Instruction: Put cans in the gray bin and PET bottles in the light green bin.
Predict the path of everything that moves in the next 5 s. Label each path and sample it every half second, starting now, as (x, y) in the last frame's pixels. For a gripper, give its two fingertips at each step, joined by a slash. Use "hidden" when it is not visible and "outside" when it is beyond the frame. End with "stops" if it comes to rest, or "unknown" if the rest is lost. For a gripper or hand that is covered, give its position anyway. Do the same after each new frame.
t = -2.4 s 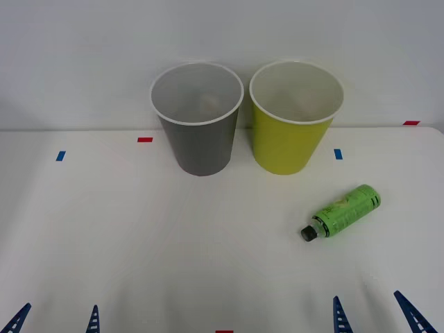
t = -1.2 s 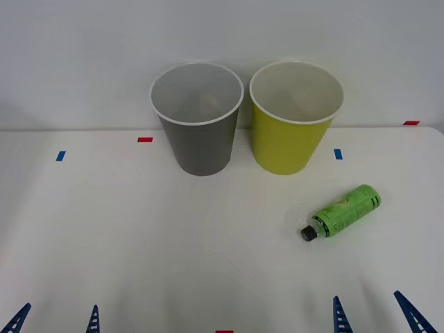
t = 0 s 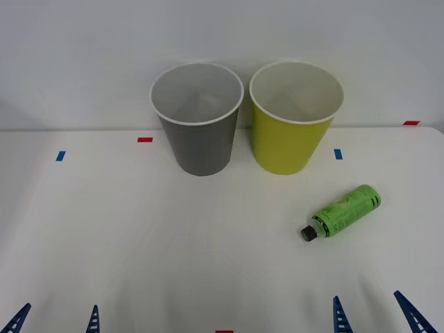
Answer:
robot's right gripper: (339, 300)/(395, 294) (345, 290)/(402, 287) (354, 253)/(409, 253) (358, 228)/(412, 232) (372, 207)/(426, 221) (376, 187)/(423, 216) (376, 181)/(408, 223) (377, 180)/(409, 222) (358, 186)/(391, 223) (353, 188)/(388, 221) (347, 187)/(380, 219)

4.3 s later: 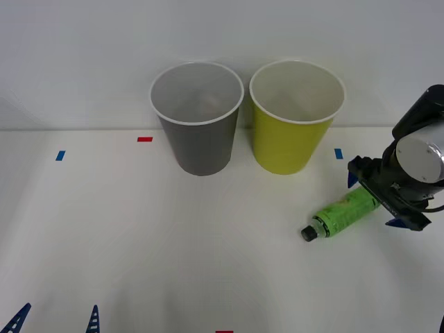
green PET bottle with black cap: (343, 212) (343, 212) (343, 212) (343, 212) (344, 214) (344, 215) (345, 214) (353, 212) (366, 211) (385, 209) (405, 201)
robot's right gripper: (351, 186)/(386, 220) (350, 187)/(384, 220) (344, 191)/(377, 222) (343, 192)/(374, 223) (344, 194)/(374, 223) (355, 205)/(361, 211) (356, 203)/(361, 207) (361, 199)/(366, 204) (371, 189)/(377, 194) (388, 180)/(395, 182) (405, 163)/(414, 163)

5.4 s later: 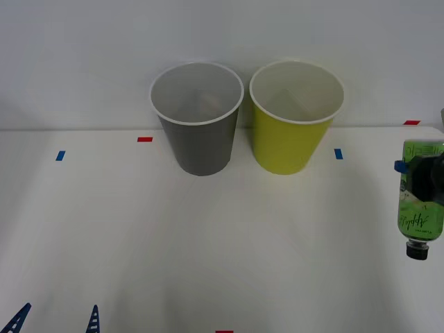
green PET bottle with black cap: (421, 194) (397, 162) (386, 147) (379, 122) (381, 79) (385, 21) (387, 6) (371, 20) (353, 23) (340, 28) (333, 30)
robot's right gripper: (412, 160)/(421, 159) (386, 128)/(395, 126) (374, 111)/(383, 109) (371, 87)/(380, 85) (381, 39)/(390, 39) outside outside outside outside outside outside

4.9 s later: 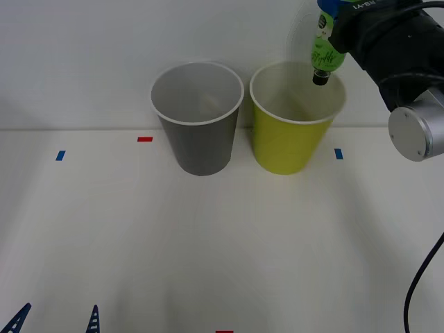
green PET bottle with black cap: (334, 29) (325, 39) (308, 111) (307, 119) (306, 123) (305, 125) (301, 127) (291, 127) (283, 126) (277, 125) (276, 125)
robot's right gripper: outside outside outside outside (346, 19)/(414, 5) (401, 64)/outside (398, 112)/outside (391, 142)/outside (390, 156)/outside (380, 210)/outside (393, 249)/outside

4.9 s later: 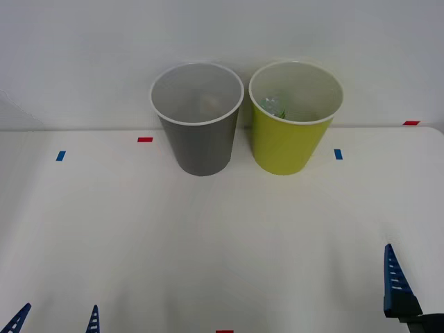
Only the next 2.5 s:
green PET bottle with black cap: (275, 124) (280, 127) (288, 128) (295, 129) (294, 129) (291, 130)
robot's right gripper: (390, 244)/outside (391, 302)/outside (374, 320)/(435, 318) (371, 316)/(431, 318) stops

